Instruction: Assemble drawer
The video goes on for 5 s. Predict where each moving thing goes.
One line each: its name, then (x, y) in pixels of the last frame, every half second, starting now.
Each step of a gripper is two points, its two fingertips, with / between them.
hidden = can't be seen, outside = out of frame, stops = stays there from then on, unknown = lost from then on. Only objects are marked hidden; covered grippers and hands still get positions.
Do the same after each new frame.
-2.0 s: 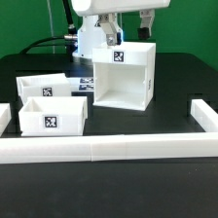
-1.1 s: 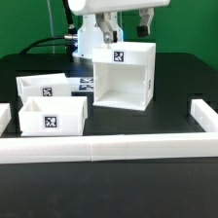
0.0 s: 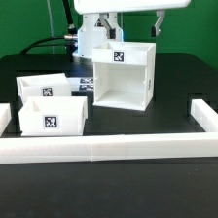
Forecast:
white drawer housing: (124, 76) (124, 76) (124, 76) (124, 76) (122, 75) (122, 75) (128, 81) (132, 90) (132, 95) (140, 94) (162, 96)
gripper: (115, 38)/(150, 36) (121, 40)/(153, 40) (130, 49)/(161, 49) (139, 55)/(159, 55) (147, 55)/(150, 55) (148, 55)/(150, 55) (154, 59)/(156, 59) (163, 68)/(165, 68) (163, 73)/(165, 73) (168, 71)/(170, 71) (183, 75)/(185, 75)

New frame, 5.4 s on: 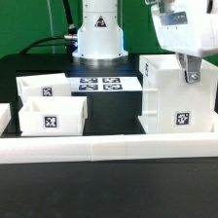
white drawer housing: (180, 97) (185, 103) stops
gripper: (192, 81)/(193, 82) (198, 86)/(198, 87) (196, 85)/(203, 88) (185, 71)/(209, 73) (161, 51)/(194, 47) (147, 53)/(188, 48) (137, 55)/(180, 48) (92, 60)/(132, 54) (64, 79)/(103, 73) (61, 86)/(100, 81) (60, 111)/(96, 108)

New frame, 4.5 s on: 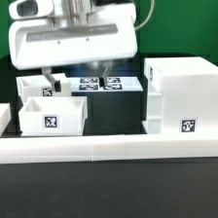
white drawer with knob: (53, 116) (53, 116) (53, 116) (53, 116) (55, 113) (57, 111) (61, 109) (72, 110) (86, 113) (102, 115) (121, 118)
gripper: (61, 86)/(100, 81) (60, 111)/(96, 108) (60, 120)/(95, 117) (67, 119)/(88, 118) (77, 119)/(79, 119) (81, 115)/(83, 114) (85, 108)/(87, 107) (87, 109)/(89, 108) (90, 110)/(91, 109) (97, 112)/(97, 111) (112, 114)/(112, 114)

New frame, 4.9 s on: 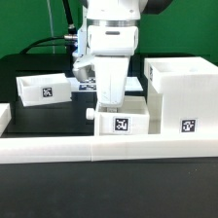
white drawer with knob: (121, 118) (123, 121) (125, 123) (127, 123) (126, 123) (124, 123) (127, 124) (129, 124) (132, 123) (135, 122) (135, 123)
gripper: (110, 114)/(110, 113) (111, 115)/(111, 114) (114, 118)/(114, 118) (114, 119)/(114, 118) (114, 119)/(114, 118) (111, 120)/(110, 119) (113, 120)/(113, 119) (115, 120)/(114, 119) (118, 121)/(118, 120) (121, 120)/(121, 120) (120, 120)/(120, 119)

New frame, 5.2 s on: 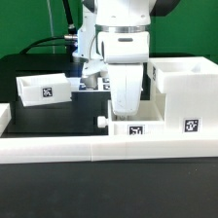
gripper: (121, 120)/(121, 119) (121, 120)/(121, 119) (116, 121)/(115, 120) (116, 121)/(116, 120) (120, 121)/(120, 120) (121, 121)/(121, 120) (118, 121)/(118, 120) (120, 120)/(120, 119) (120, 120)/(120, 119) (120, 120)/(120, 119) (118, 120)/(117, 119)

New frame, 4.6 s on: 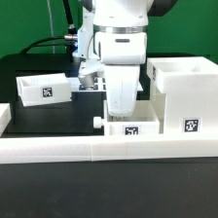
white drawer with knob: (131, 124) (136, 123) (141, 123) (141, 124) (141, 124) (141, 124) (141, 124) (141, 124) (142, 124) (142, 124) (152, 123)
gripper: (118, 120)/(118, 119) (120, 120)/(120, 119) (125, 120)/(124, 119) (125, 122)/(124, 116) (127, 113)/(122, 100) (108, 109)/(104, 97) (88, 126)/(87, 112) (86, 135)/(85, 119) (102, 136)/(98, 120) (109, 136)/(104, 120) (119, 136)/(115, 120)

